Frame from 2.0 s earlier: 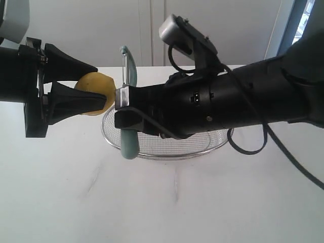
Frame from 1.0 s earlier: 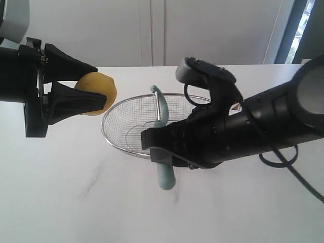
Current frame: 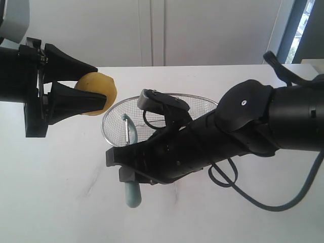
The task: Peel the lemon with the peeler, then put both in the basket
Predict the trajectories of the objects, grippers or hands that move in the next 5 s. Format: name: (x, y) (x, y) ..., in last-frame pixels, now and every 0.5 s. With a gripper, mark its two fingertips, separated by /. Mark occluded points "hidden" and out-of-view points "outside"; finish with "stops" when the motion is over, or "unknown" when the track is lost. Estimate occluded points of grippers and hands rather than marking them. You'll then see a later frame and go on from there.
teal peeler: (131, 161) (120, 163) (109, 153) (105, 136) (114, 130) (123, 123) (135, 130) (147, 141) (159, 151) (118, 138) (125, 116)
robot's right gripper: (121, 176)/(135, 177) (106, 177)/(120, 178) (95, 166)/(109, 169) (90, 154)/(105, 156) (102, 144)/(116, 146) (114, 136)/(129, 138) (120, 120)/(135, 122) (142, 114)/(157, 115) (149, 165)/(162, 166) (98, 151)/(111, 154) (113, 135)/(127, 137)

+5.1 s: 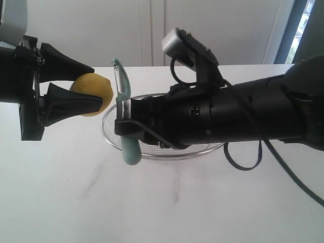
yellow lemon: (91, 94) (91, 94) (91, 94) (91, 94) (91, 94) (91, 94) (91, 94) (91, 94) (91, 94) (90, 97) (70, 107)
teal peeler: (127, 112) (158, 49) (181, 41) (192, 96) (148, 141) (117, 137) (111, 135) (118, 124) (137, 88) (169, 63) (185, 62)
robot's left gripper: (93, 75)/(102, 103) (93, 75)/(102, 103) (93, 75)/(102, 103) (93, 75)/(102, 103) (93, 75)/(102, 103) (93, 75)/(103, 103) (93, 75)/(103, 103) (93, 75)/(103, 103) (93, 75)/(103, 103) (93, 75)/(103, 103) (62, 98)/(81, 112)
robot's right gripper: (117, 128)/(131, 130) (152, 59)/(167, 62) (175, 66)/(190, 66) (187, 115)/(201, 116) (138, 162)/(151, 163) (106, 153)/(120, 154) (98, 145)/(114, 146) (106, 141)/(121, 141) (126, 108)/(141, 108) (169, 69)/(185, 66) (195, 76)/(210, 66)

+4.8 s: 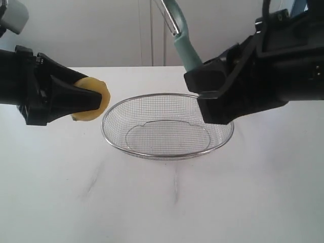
yellow lemon: (89, 99) (43, 118) (42, 118) (42, 117) (42, 116) (44, 116) (46, 114) (47, 114) (47, 113) (51, 109) (57, 116)
teal peeler: (190, 51) (178, 78) (164, 54) (189, 83) (185, 115) (182, 122) (182, 127) (180, 130) (177, 132) stops
robot's left gripper: (88, 83)/(102, 99) (39, 106)/(61, 118) (38, 107)/(61, 119) (38, 105)/(61, 117) (38, 104)/(61, 116) (39, 104)/(62, 116) (41, 103)/(64, 113) (43, 102)/(66, 112) (43, 102)/(66, 113) (47, 98)/(69, 108) (54, 106)/(76, 114)
robot's right gripper: (188, 83)/(203, 75) (180, 105)/(193, 96) (169, 76)/(181, 68) (190, 99)/(201, 93) (187, 133)/(196, 128) (182, 135)/(191, 130) (182, 142)/(191, 137) (180, 141)/(192, 135) (177, 124)/(191, 116) (223, 97)/(224, 97) (246, 92)/(246, 92)

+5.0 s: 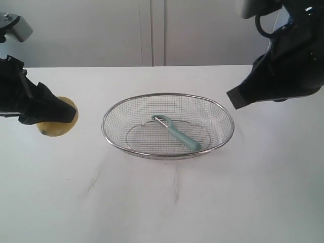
yellow lemon: (57, 116) (73, 94) (106, 87) (139, 80) (140, 93) (142, 106) (143, 116) (144, 122) stops
robot's left gripper: (54, 106)/(76, 114) (69, 86)/(91, 89) (120, 64)/(143, 72) (136, 69)/(159, 83) (138, 89)/(159, 103) (139, 103)/(158, 117) (139, 109)/(157, 124) (136, 110)/(159, 128) (109, 84)/(111, 85) (26, 118)/(28, 119) (26, 117)/(28, 119)
robot's right gripper: (246, 92)/(246, 92) (269, 79)/(270, 79) (300, 69)/(300, 69) (314, 70)/(314, 70) (304, 84)/(304, 84) (307, 79)/(307, 79) (306, 78)/(307, 78) (306, 78)/(306, 78) (297, 71)/(297, 71) (304, 63)/(304, 63) (307, 158)/(307, 158)

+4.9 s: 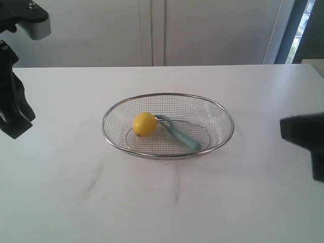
robot's left gripper: (26, 117)/(28, 119) (26, 117)/(28, 119) (34, 109)/(36, 110) (35, 108)/(36, 109) (35, 108)/(36, 109) (35, 108)/(36, 109) (35, 108)/(36, 109) (20, 91)/(22, 93) outside outside outside
robot's right gripper: (283, 128)/(283, 128) outside outside outside outside stops

